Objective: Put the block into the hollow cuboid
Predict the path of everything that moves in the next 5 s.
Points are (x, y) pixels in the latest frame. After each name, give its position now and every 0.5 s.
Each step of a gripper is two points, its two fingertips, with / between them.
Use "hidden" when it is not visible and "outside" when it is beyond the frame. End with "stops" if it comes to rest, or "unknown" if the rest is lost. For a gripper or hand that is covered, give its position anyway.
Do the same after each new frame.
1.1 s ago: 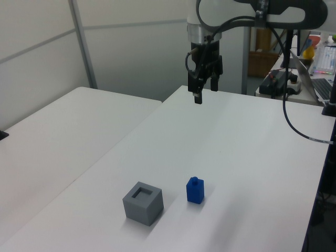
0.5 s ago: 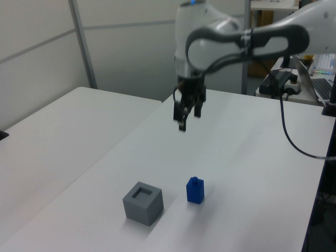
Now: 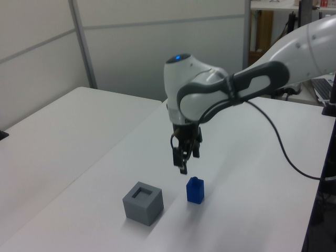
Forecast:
blue block: (195, 191) (195, 191) (196, 189) (191, 166) (167, 158) (143, 174) (140, 183) (139, 185) (143, 187) (146, 188) (145, 190)
gripper: (196, 158)/(184, 173) (203, 173)/(193, 191) (201, 181)/(195, 193) (196, 159)/(190, 168) (174, 152)/(165, 160) (148, 167)/(138, 174) (147, 175)/(137, 183) (146, 177)/(136, 187) (151, 179)/(143, 189) (153, 178)/(143, 190) (156, 151)/(139, 168)

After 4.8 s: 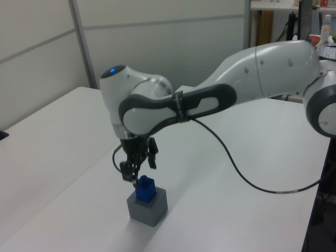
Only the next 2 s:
gripper: (153, 169)/(138, 187) (183, 115)/(168, 131) (209, 94)/(196, 108) (208, 97)/(195, 111) (209, 91)/(196, 104)

